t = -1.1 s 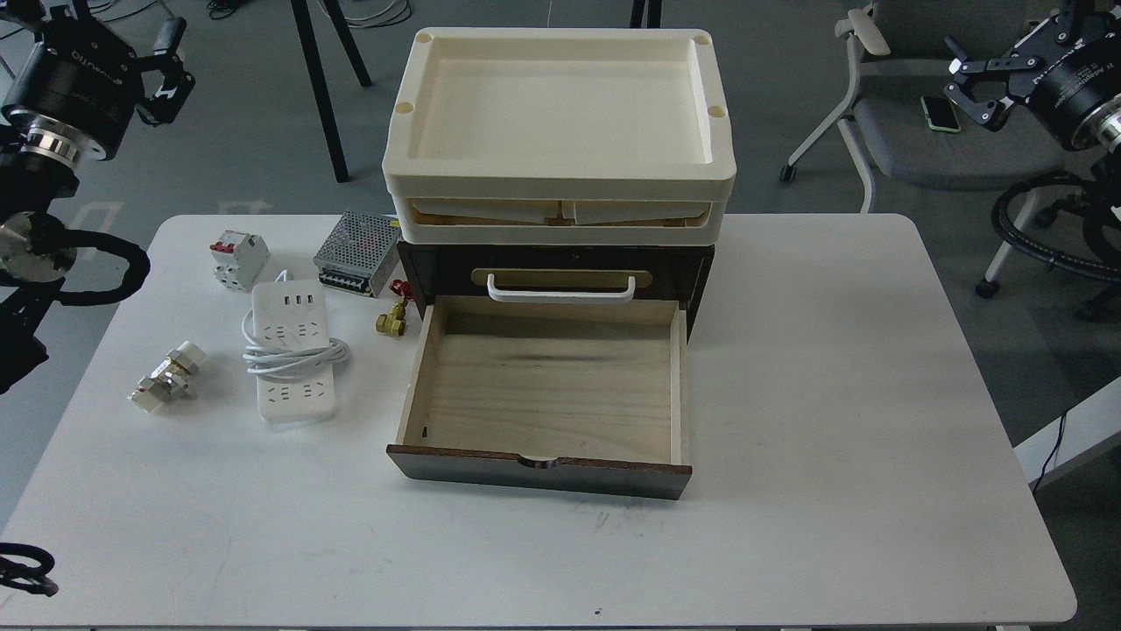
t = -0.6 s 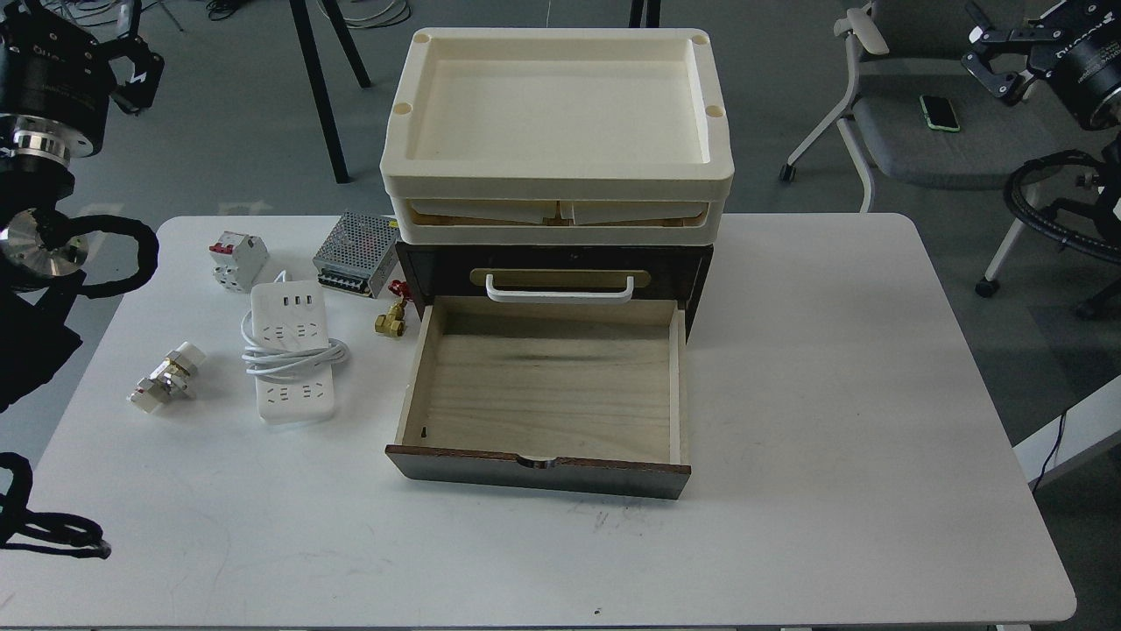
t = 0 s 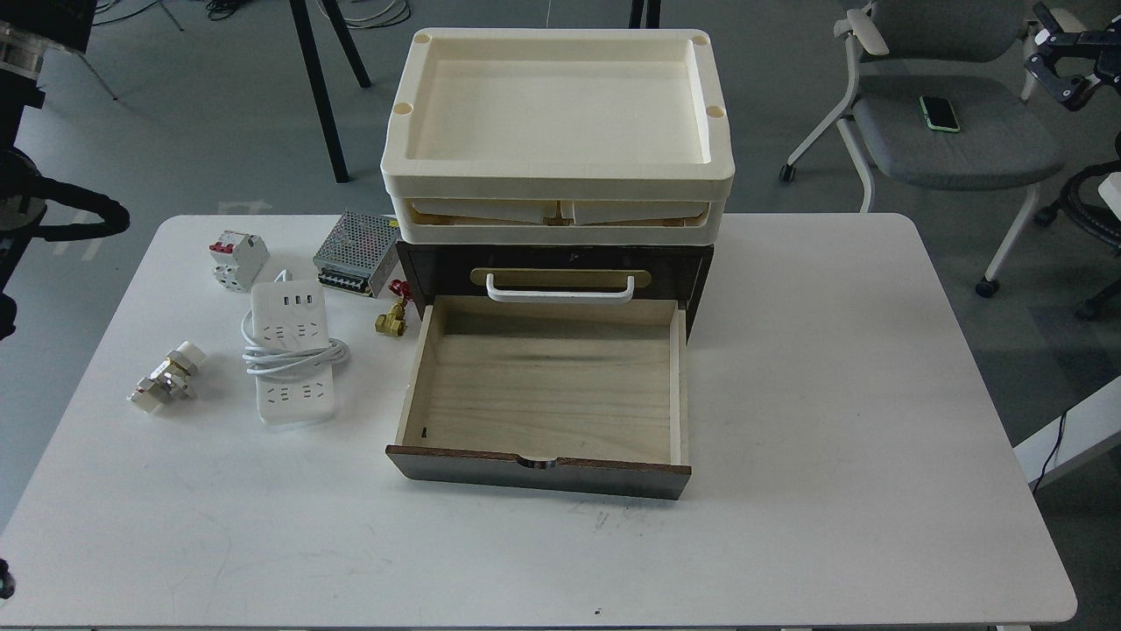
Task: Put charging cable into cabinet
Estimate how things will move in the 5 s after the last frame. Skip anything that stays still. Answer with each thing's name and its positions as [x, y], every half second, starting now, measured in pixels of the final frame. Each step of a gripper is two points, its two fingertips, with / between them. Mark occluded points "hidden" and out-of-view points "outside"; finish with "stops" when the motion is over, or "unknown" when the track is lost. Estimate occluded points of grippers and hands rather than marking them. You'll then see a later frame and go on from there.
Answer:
white power strip with coiled cable: [294, 351] [294, 351] [294, 351] [294, 351] [294, 351] [335, 364] [387, 382] [475, 394] [502, 378] [499, 375] [513, 392]
robot's left gripper: outside [291, 297]/[239, 261] [325, 352]/[283, 309] [327, 359]/[292, 326] [314, 363]/[294, 343] [311, 344]/[311, 344] [279, 317]/[279, 317] [485, 347]/[485, 347] [543, 334]/[543, 334] [484, 329]/[484, 329] [536, 355]/[513, 361]
robot's right gripper: outside/[1049, 5] outside/[1066, 31] outside/[1064, 54] outside/[1057, 70] outside/[1057, 80] outside/[1053, 96] outside/[1057, 99] outside/[1057, 108] outside/[1058, 128] stops

